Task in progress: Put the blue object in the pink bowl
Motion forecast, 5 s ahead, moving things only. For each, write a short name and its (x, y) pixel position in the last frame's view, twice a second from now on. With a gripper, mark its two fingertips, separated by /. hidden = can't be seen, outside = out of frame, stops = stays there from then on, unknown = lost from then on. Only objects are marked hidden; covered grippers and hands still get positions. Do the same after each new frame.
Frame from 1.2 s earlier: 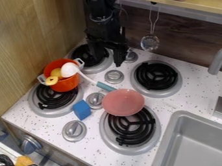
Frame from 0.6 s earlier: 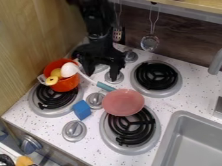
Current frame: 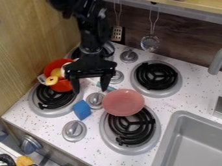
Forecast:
blue cube: (82, 110) (82, 110) (82, 110) (82, 110) (80, 110) (82, 100) (98, 93) (114, 90) (120, 99) (123, 104) (126, 107)
black robot gripper: (77, 94)/(104, 91) (75, 102)/(100, 96) (71, 110)/(94, 102) (70, 117)/(91, 107) (71, 117)/(89, 109) (73, 107)/(91, 102) (89, 98)/(107, 95) (105, 95)/(124, 93) (111, 105)/(129, 101) (114, 112)/(134, 107) (116, 117)/(139, 112)

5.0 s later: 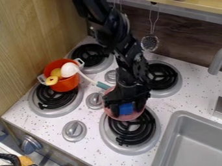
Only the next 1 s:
black robot gripper: (116, 117)/(139, 112) (113, 104)/(139, 100) (103, 82)/(129, 81)

